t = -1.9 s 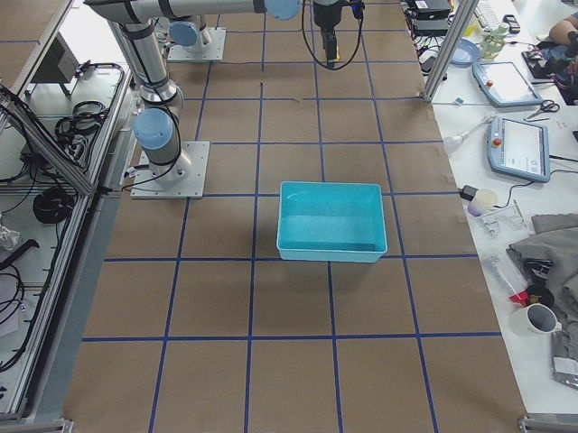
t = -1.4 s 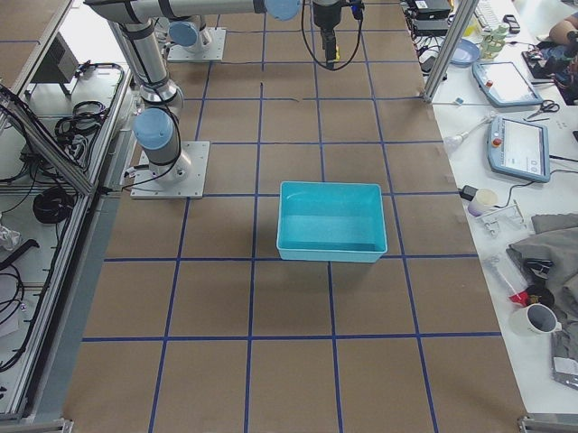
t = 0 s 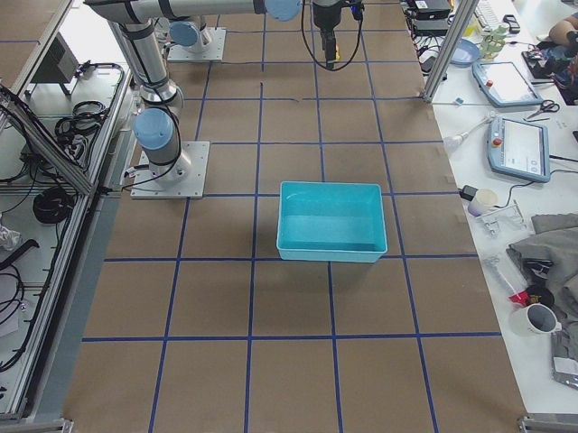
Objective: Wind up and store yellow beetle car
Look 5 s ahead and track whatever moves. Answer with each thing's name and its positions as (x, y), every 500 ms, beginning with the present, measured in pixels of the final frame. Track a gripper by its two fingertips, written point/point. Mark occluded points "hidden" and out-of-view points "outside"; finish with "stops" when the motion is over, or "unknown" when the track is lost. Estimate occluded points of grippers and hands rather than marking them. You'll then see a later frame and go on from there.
robot's left gripper: outside outside outside outside outside outside/(317, 6) (340, 22)/(322, 25) (345, 32)/(327, 34) (346, 42)/(328, 43) (345, 49)/(327, 49) (345, 51)/(327, 51)

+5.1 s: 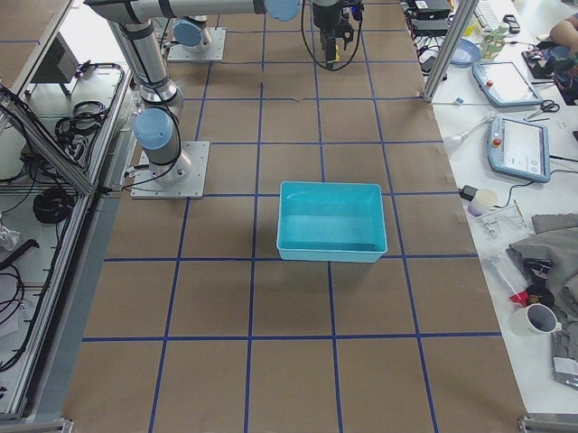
robot's left gripper: (345, 51)/(328, 52) (344, 53)/(328, 53) (342, 53)/(329, 53) (340, 53)/(332, 53) (340, 53)/(331, 53) (338, 52)/(330, 52) (338, 48)/(330, 48) (338, 43)/(329, 43) (337, 40)/(328, 40) stops

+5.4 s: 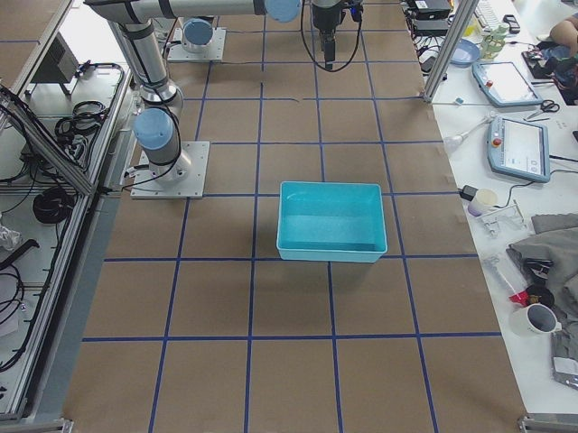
yellow beetle car: hidden hidden (332, 86) (336, 146) (339, 180) stops
robot's left gripper: (334, 35)/(326, 35) (337, 34)/(323, 34) (338, 32)/(324, 33) (341, 26)/(327, 29) outside/(324, 4) outside outside outside outside stops
robot's right gripper: (326, 53)/(329, 70) (326, 53)/(329, 70) (326, 53)/(329, 70) (326, 52)/(329, 70) (325, 52)/(329, 70) (325, 54)/(329, 71) (329, 64)/(332, 81) (327, 82)/(333, 99) (319, 102)/(334, 116) (317, 131)/(341, 137) (320, 162)/(345, 163)

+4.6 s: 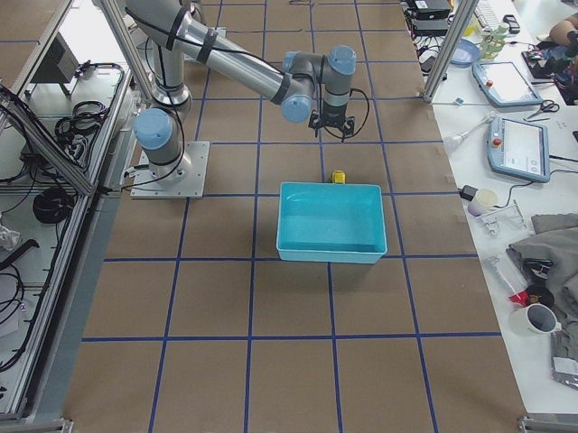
yellow beetle car: (339, 180) (339, 180) (339, 180) (339, 180) (339, 180) (342, 178) (346, 173) (350, 168) (346, 176) (338, 196) (329, 214)
robot's right gripper: (317, 135)/(341, 140) (321, 164)/(346, 165) (324, 177)/(348, 176) (325, 180)/(347, 180) (327, 182)/(344, 181) (335, 177)/(347, 177) (343, 159)/(356, 159) (344, 154)/(357, 154) (341, 179)/(354, 179) (330, 204)/(344, 205) (321, 209)/(335, 209)

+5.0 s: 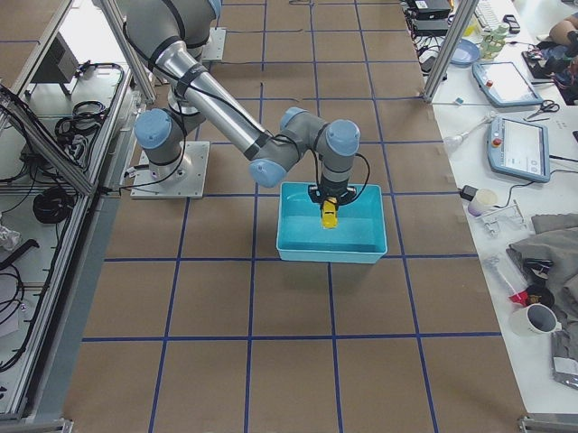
yellow beetle car: (330, 214) (326, 220) (323, 226) stops
robot's right gripper: (322, 208)/(335, 209) (318, 218)/(331, 219) (315, 223)/(328, 224) (314, 223)/(328, 224) (308, 221)/(335, 223) (311, 215)/(338, 218) (305, 178)/(336, 183) (295, 144)/(328, 151) (305, 108)/(336, 118) (312, 67)/(336, 79) (313, 44)/(325, 59)

